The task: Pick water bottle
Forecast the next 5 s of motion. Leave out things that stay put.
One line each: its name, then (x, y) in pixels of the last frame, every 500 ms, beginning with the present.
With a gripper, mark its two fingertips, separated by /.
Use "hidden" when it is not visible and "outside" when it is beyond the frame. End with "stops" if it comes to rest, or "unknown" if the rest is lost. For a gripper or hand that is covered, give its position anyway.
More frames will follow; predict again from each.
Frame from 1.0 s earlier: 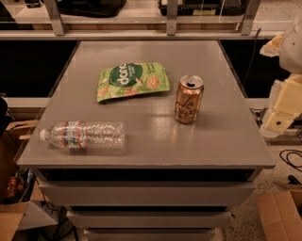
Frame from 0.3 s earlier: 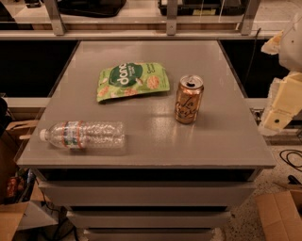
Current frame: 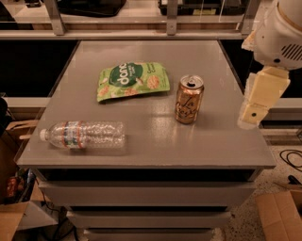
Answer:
clear plastic water bottle: (84, 135) (84, 135) (84, 135) (84, 135) (84, 135) (84, 135) (84, 135) (83, 136) (79, 138) (77, 128) (75, 118)
robot gripper: (246, 127)/(243, 47) (209, 126)/(203, 50) (175, 123)/(170, 52) (147, 131)/(144, 62) (126, 144)/(125, 75) (109, 159)/(109, 91) (97, 169)/(99, 104) (92, 163)/(94, 117) (89, 153)/(91, 130) (87, 142)/(89, 121) (86, 132)/(88, 111)

